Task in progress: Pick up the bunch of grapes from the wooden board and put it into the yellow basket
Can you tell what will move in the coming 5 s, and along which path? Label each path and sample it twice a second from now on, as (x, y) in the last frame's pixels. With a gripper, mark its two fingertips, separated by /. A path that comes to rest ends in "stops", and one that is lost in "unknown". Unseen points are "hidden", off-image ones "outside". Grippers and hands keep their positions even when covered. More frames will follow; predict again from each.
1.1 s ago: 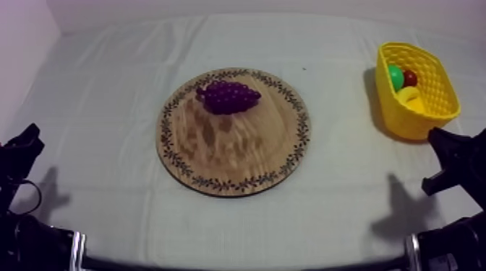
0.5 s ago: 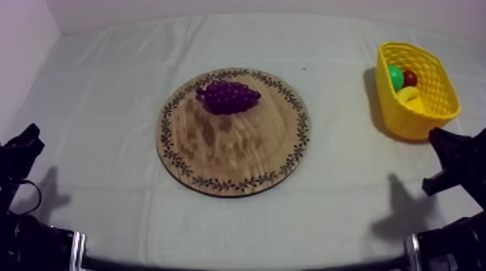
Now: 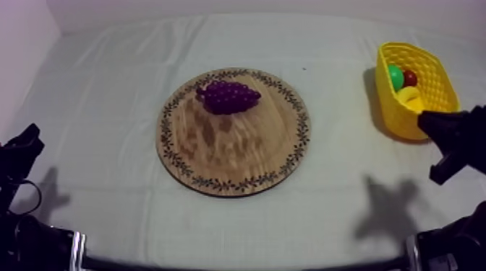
purple bunch of grapes: (229, 98) (229, 98) (229, 98) (229, 98) (229, 98) (229, 98) (229, 98) (227, 99) (229, 46) (261, 17) (327, 26)
robot's right gripper: (423, 122)/(424, 121) (380, 33)/(381, 32) outside (252, 34)/(252, 32) (241, 68)/(250, 33) (233, 96)/(244, 56) (226, 109)/(236, 72) (228, 112)/(235, 86) (226, 63)/(236, 36) (244, 27)/outside (331, 28)/(355, 11)

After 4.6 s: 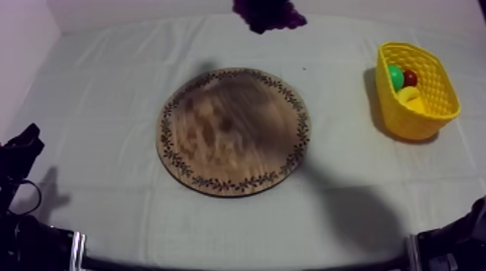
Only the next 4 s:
purple bunch of grapes: (269, 13) (342, 29) (415, 45) (439, 64) (430, 86) (422, 103) stops
robot's right gripper: (257, 25)/outside (352, 33)/(376, 18) (425, 45)/(449, 39) (415, 68)/(439, 63) (401, 77)/(436, 71) (419, 61)/(449, 57) (444, 70)/(454, 68) (449, 99)/(450, 99) (437, 137)/(438, 137)

